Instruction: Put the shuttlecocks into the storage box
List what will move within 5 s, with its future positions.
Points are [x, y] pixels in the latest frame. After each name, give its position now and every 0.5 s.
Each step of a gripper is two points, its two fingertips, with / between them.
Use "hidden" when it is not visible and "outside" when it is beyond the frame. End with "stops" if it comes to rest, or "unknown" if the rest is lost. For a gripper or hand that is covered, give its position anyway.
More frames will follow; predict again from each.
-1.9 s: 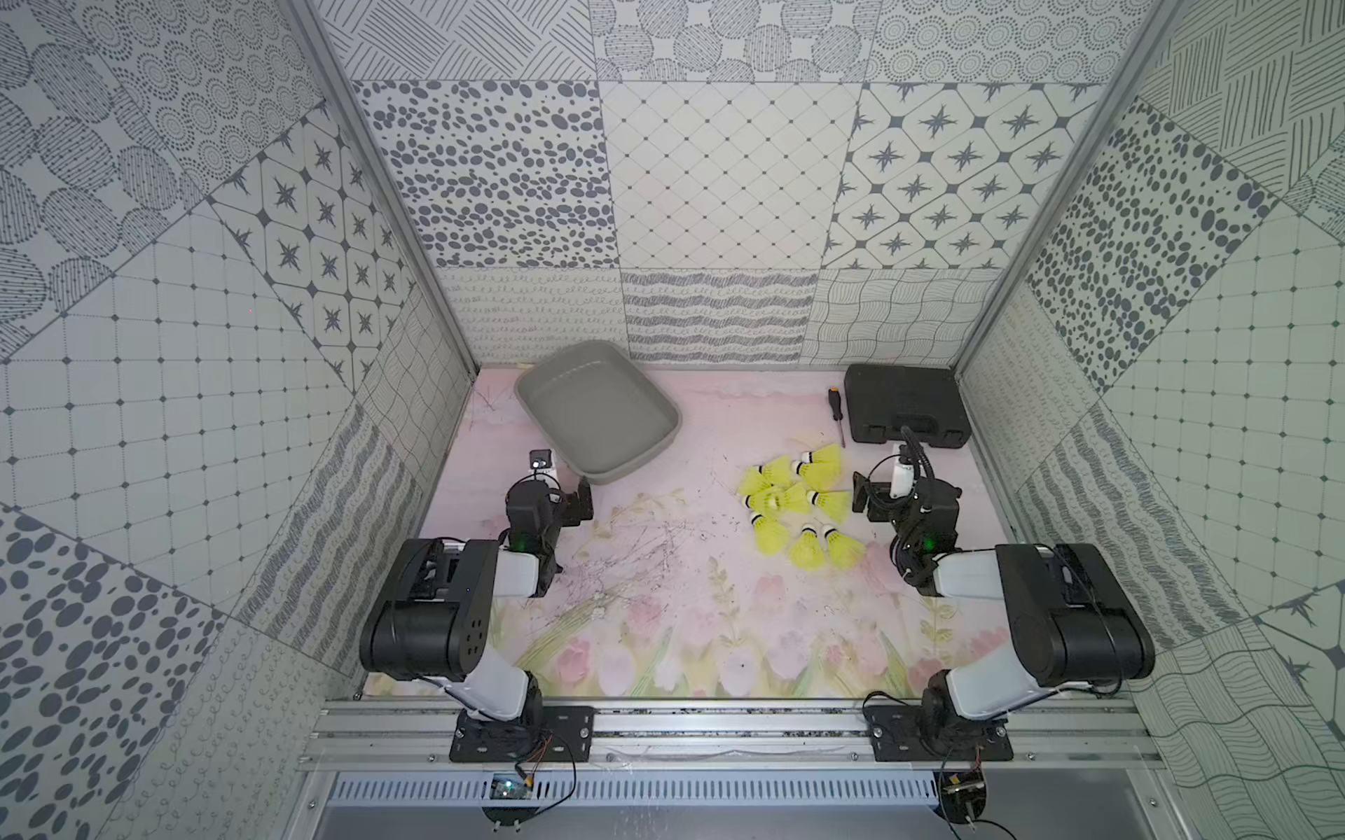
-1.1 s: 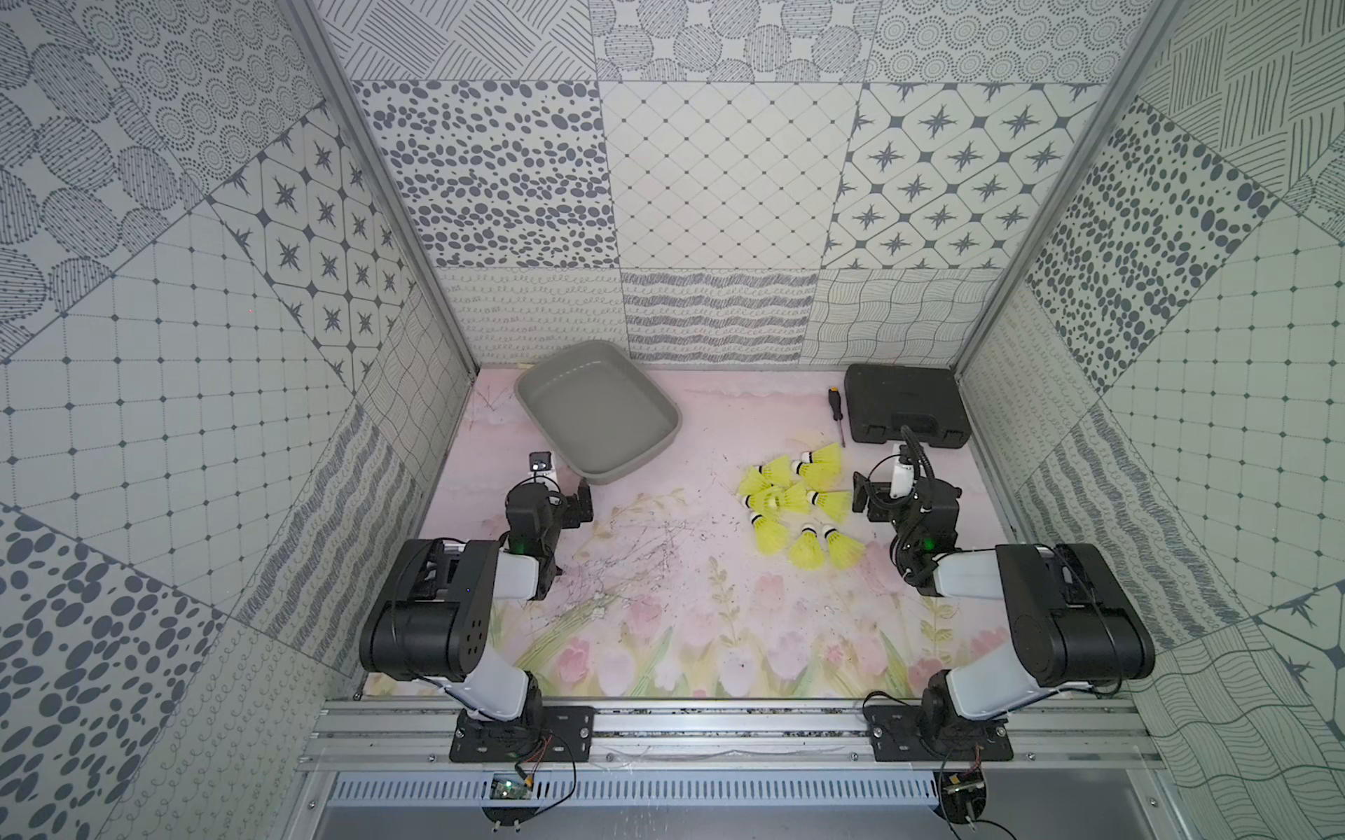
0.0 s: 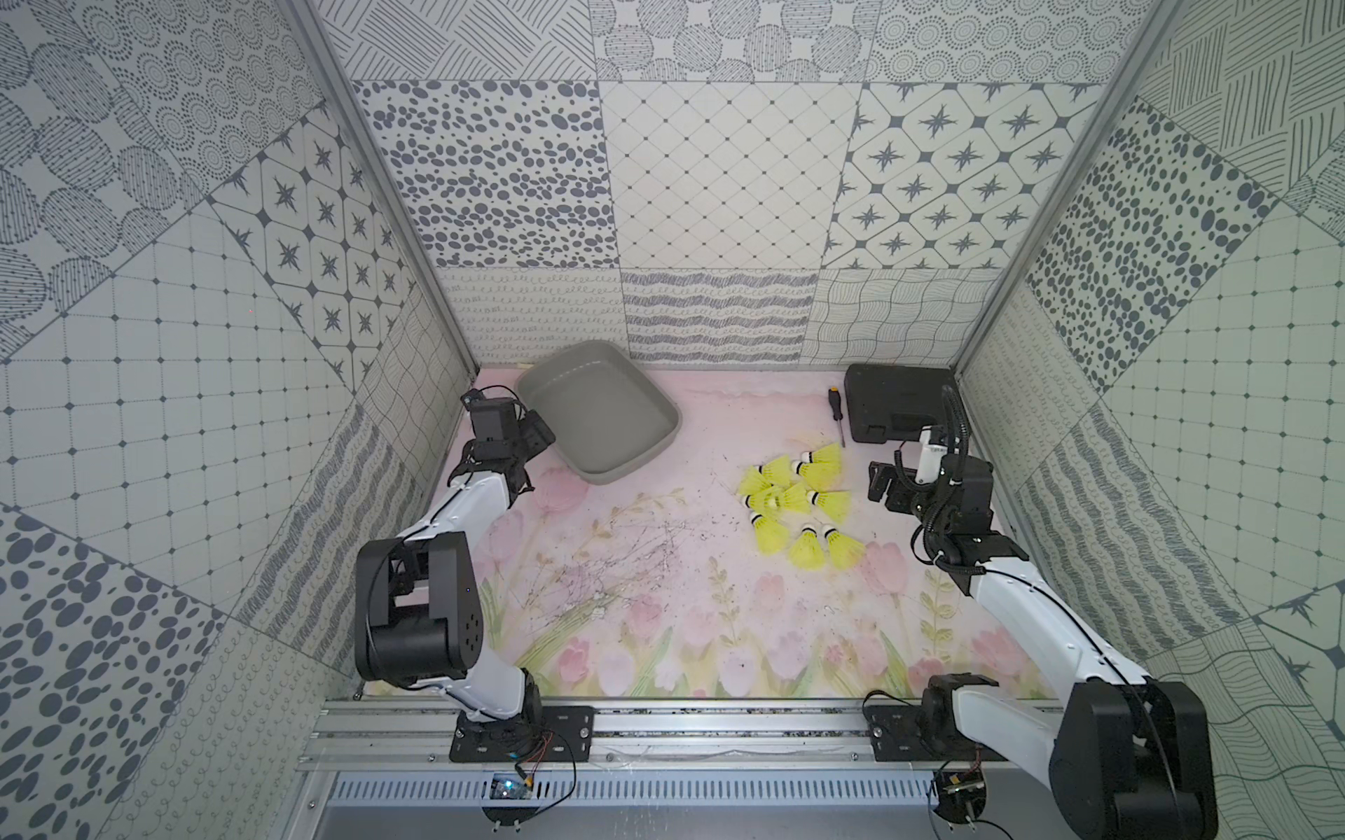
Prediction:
grey storage box: [597, 409] [597, 409] [597, 409] [608, 425] [639, 467] [668, 493] [693, 510] [706, 510] stops
yellow shuttlecock: [767, 531] [767, 531] [767, 531] [767, 531] [767, 531] [771, 532] [778, 533] [792, 535] stops
yellow shuttlecock: [763, 500] [763, 500] [763, 500] [763, 500] [763, 500] [769, 501] [778, 502] [792, 508] stops
yellow shuttlecock: [752, 481] [752, 481] [752, 481] [752, 481] [752, 481] [759, 481] [767, 481] [784, 483] stops
robot's left gripper: [502, 448]/[539, 423] [533, 449]/[557, 430] [549, 456]/[563, 444] [561, 459]/[565, 456] [578, 502]/[583, 499] [603, 530]/[607, 528] [624, 533]/[628, 532] [637, 530]/[642, 529] [633, 534]/[649, 528] [619, 521]/[638, 515] [614, 522]/[634, 517]
robot's right gripper: [871, 465]/[922, 474] [868, 467]/[917, 477] [867, 468]/[915, 478] [866, 470]/[914, 480] [864, 476]/[912, 486] [862, 484]/[911, 494] [862, 489]/[910, 499] [859, 496]/[905, 508] [852, 509]/[895, 525] [852, 528]/[888, 545] [847, 532]/[874, 543]

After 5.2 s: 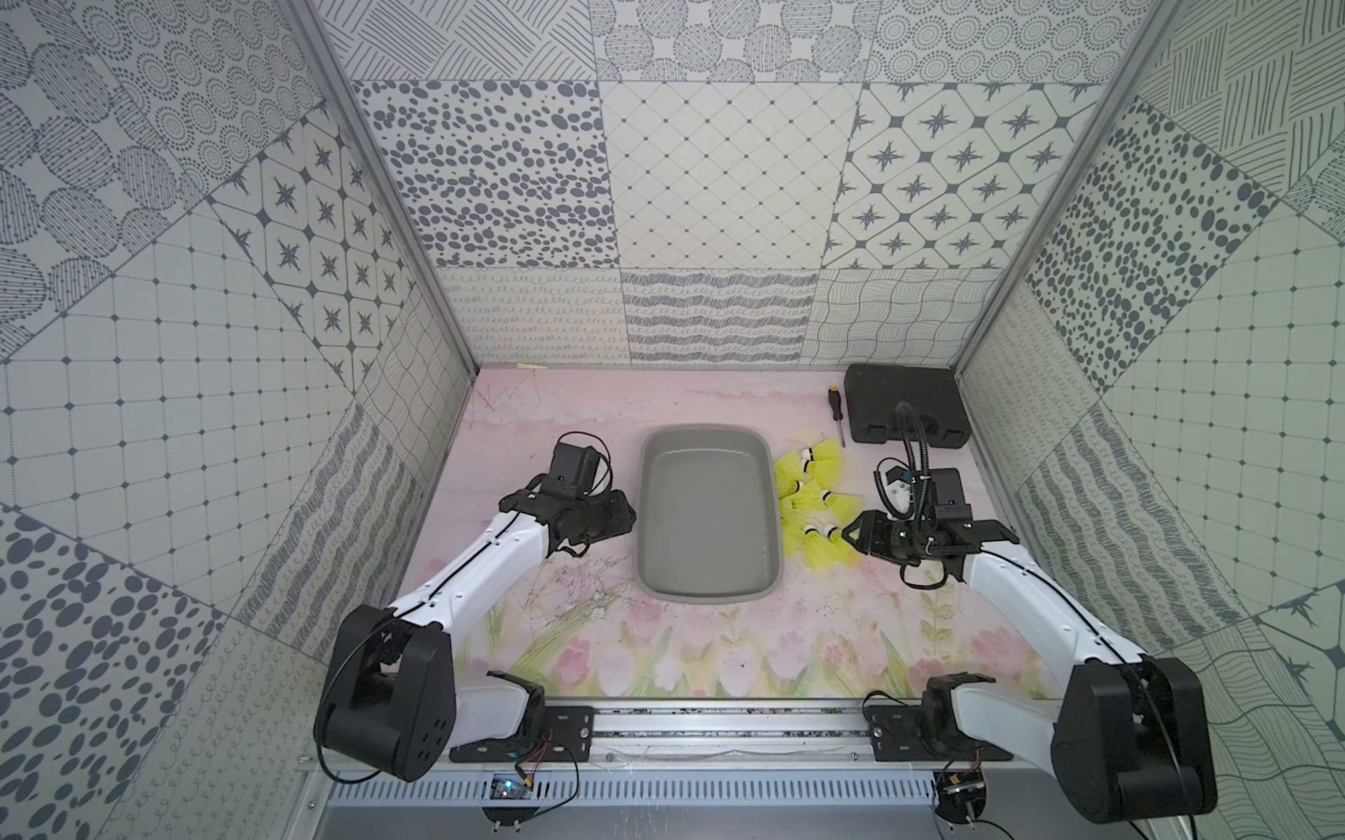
yellow shuttlecock: [845, 544] [847, 544] [858, 539] [851, 530] [848, 529] [852, 531] [860, 528] [865, 499] [807, 476] [751, 478] [733, 490]
robot's left gripper: [614, 523]/[634, 517] [615, 526]/[634, 520] [615, 526]/[634, 520] [615, 526]/[634, 520] [615, 527]/[635, 522] [616, 528]/[635, 523] [618, 528]/[637, 523] [625, 519]/[644, 514] [672, 473]/[690, 475] [704, 441]/[720, 450] [712, 462]/[725, 475]
robot's right gripper: [842, 534]/[862, 541] [830, 537]/[840, 541] [845, 541]/[864, 548] [835, 523]/[866, 538] [831, 528]/[860, 544] [846, 528]/[864, 539] [856, 535]/[869, 543] [856, 515]/[869, 519] [800, 500]/[810, 494] [753, 508]/[761, 498] [737, 518]/[743, 507]

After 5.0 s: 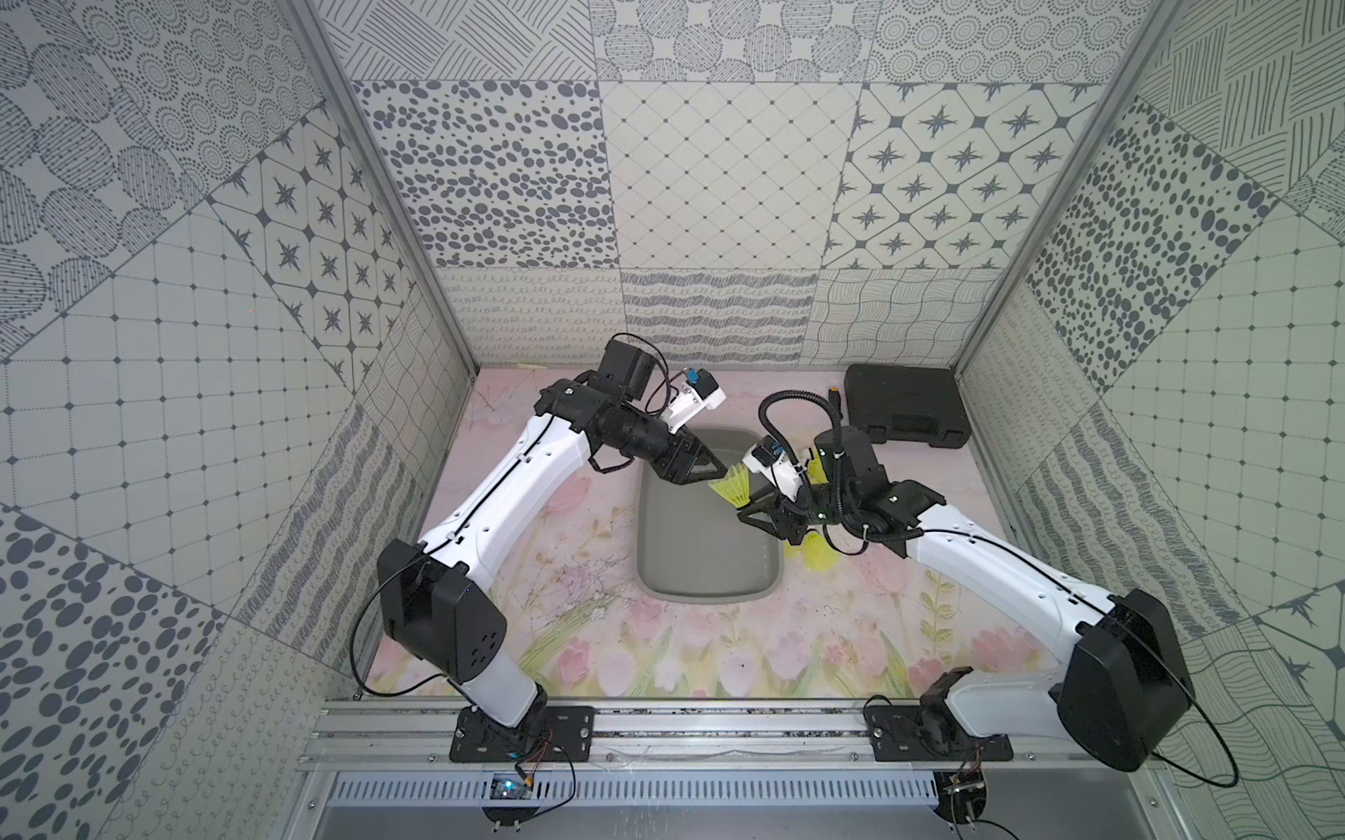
yellow shuttlecock: [733, 489] [729, 493] [729, 496] [725, 497] [722, 488] [730, 472] [735, 465] stops
robot's left gripper: [712, 461]/[725, 473] [717, 480]/[725, 490] [722, 489]/[725, 493] [723, 493]/[723, 494] [719, 476]/[719, 476] [726, 462]/[726, 462] [733, 455]/[734, 455] [741, 449]/[741, 449] stops
robot's right gripper: [738, 518]/[744, 507] [733, 521]/[739, 509] [732, 522]/[738, 510] [734, 527]/[754, 499] [766, 509]/[799, 489] [795, 497]/[833, 488] [807, 503]/[846, 497] [805, 508]/[842, 501] stops

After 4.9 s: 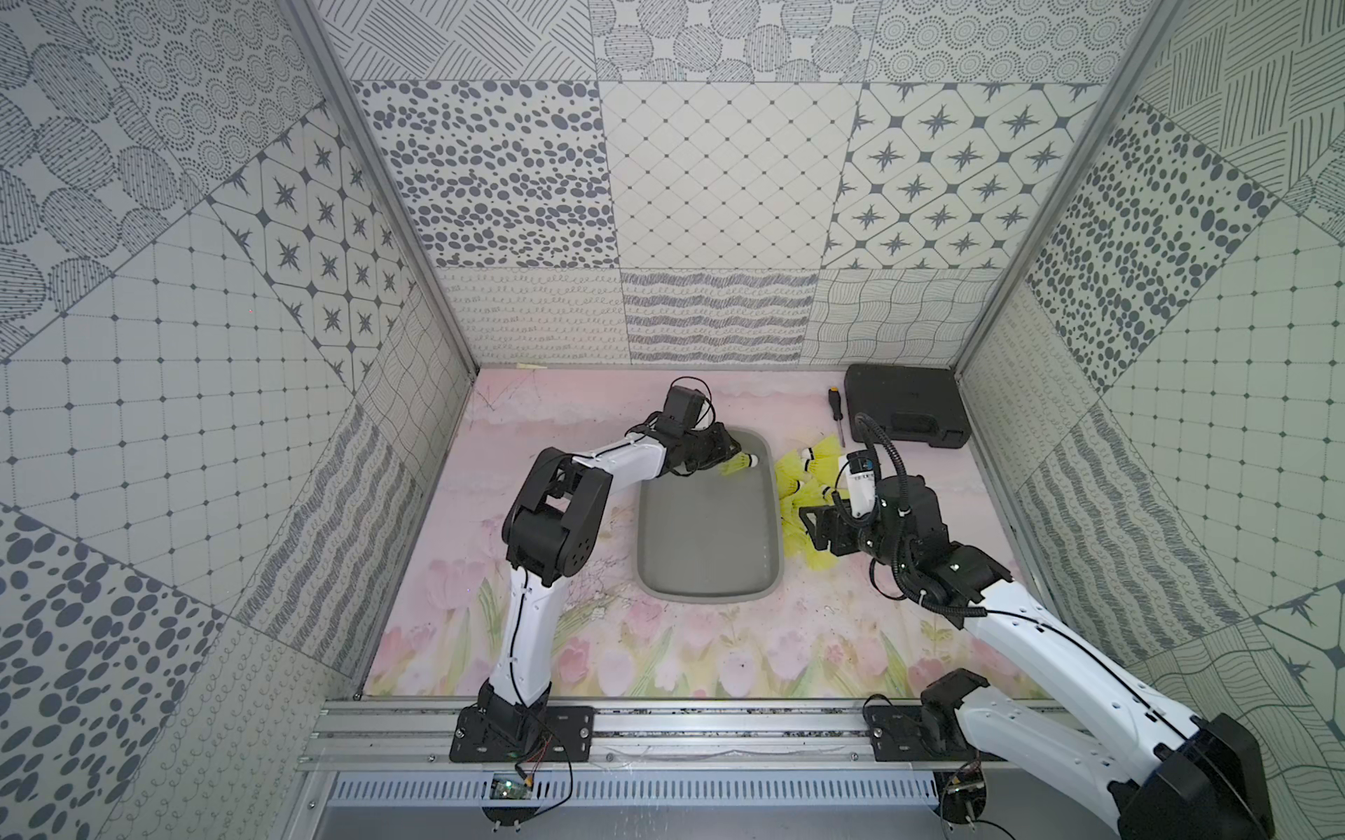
robot's left gripper: [733, 453]/[742, 449] [734, 454]/[745, 449] [732, 452]/[747, 445] [716, 451]/[733, 445] [676, 472]/[695, 467] [657, 490]/[678, 484] [654, 491]/[675, 486] [653, 493]/[674, 488] stops
robot's right gripper: [800, 512]/[837, 505] [799, 512]/[837, 505] [800, 513]/[838, 506] [798, 523]/[830, 526] [813, 503]/[831, 509] [823, 491]/[834, 496] [827, 492]/[842, 500] [860, 496]/[883, 510] [852, 494]/[877, 512] [840, 490]/[862, 512] [845, 489]/[865, 514]

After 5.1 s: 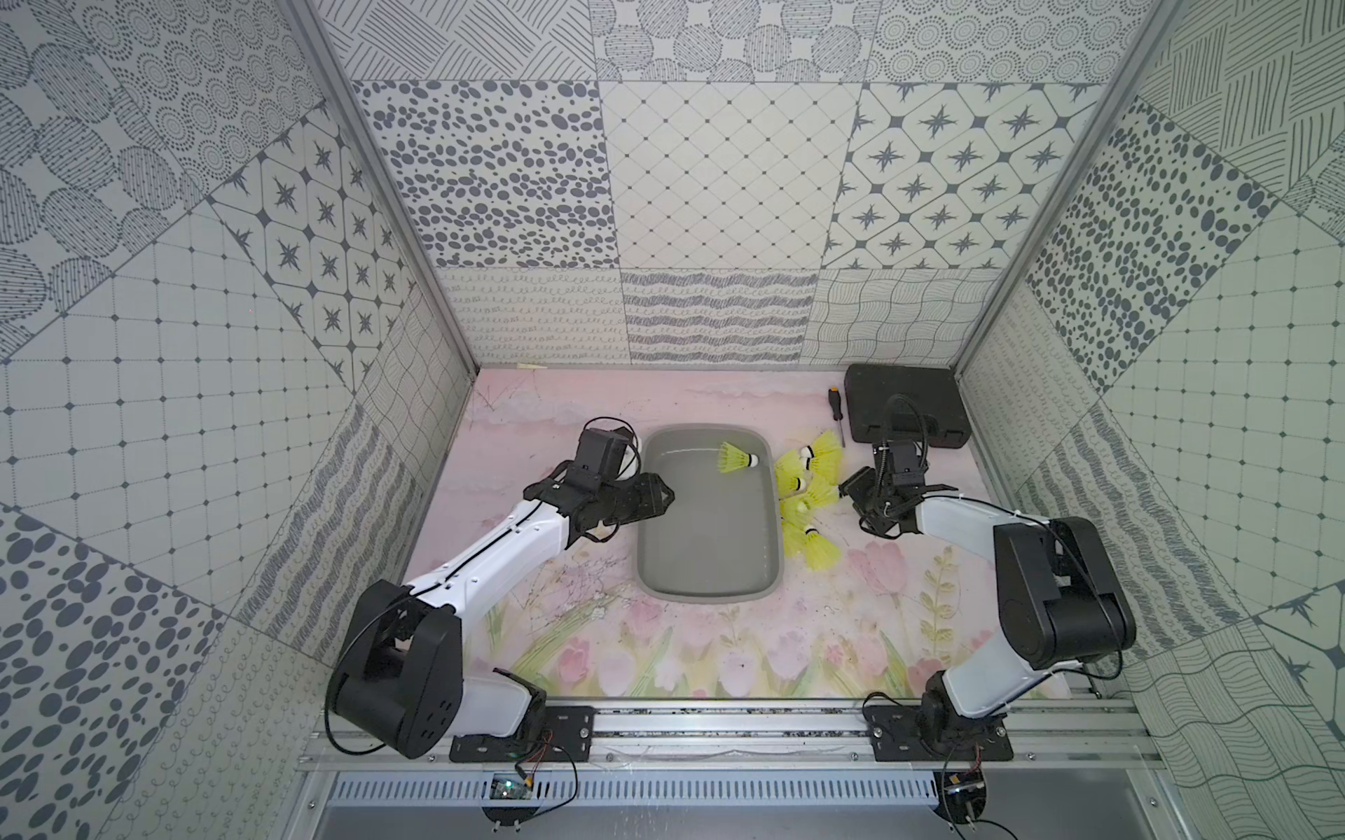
yellow shuttlecock: [851, 491] [851, 487] [856, 483] [863, 478] [835, 458] [780, 472] [757, 487] [751, 494] [747, 492] [740, 486] [730, 487]
robot's left gripper: [652, 502]/[672, 496] [652, 502]/[673, 497] [651, 502]/[672, 497] [659, 498]/[679, 494] [689, 465]/[708, 467] [722, 453]/[735, 465] [731, 466]/[739, 484] [735, 476]/[740, 492] [737, 486]/[737, 487] [735, 478]/[736, 478] [724, 469]/[724, 469]
robot's right gripper: [846, 486]/[866, 511] [846, 473]/[864, 497] [854, 477]/[863, 488] [858, 473]/[870, 479] [821, 464]/[831, 461] [768, 485]/[776, 478] [745, 498]/[751, 491] [740, 506]/[745, 498] [738, 506]/[744, 496] [747, 508]/[770, 486] [785, 484]/[822, 469]

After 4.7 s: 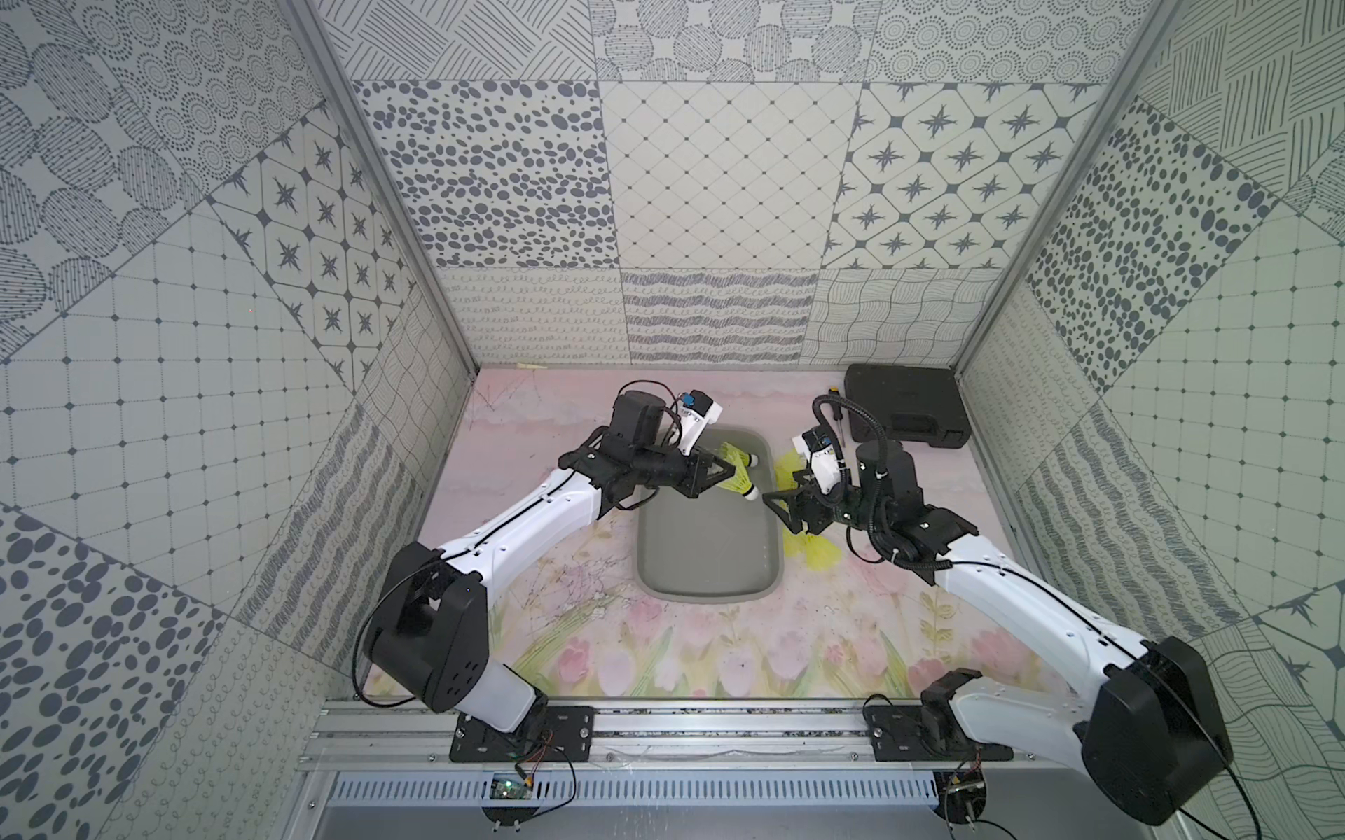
robot's right gripper: [763, 498]/[792, 478] [794, 481]/[833, 469] [804, 477]/[844, 470] [807, 477]/[848, 471] [810, 478]/[851, 473] [811, 480]/[851, 475] [811, 481]/[852, 475] [812, 480]/[853, 475] [814, 484]/[855, 480] [816, 488]/[857, 484] [817, 493]/[859, 490]

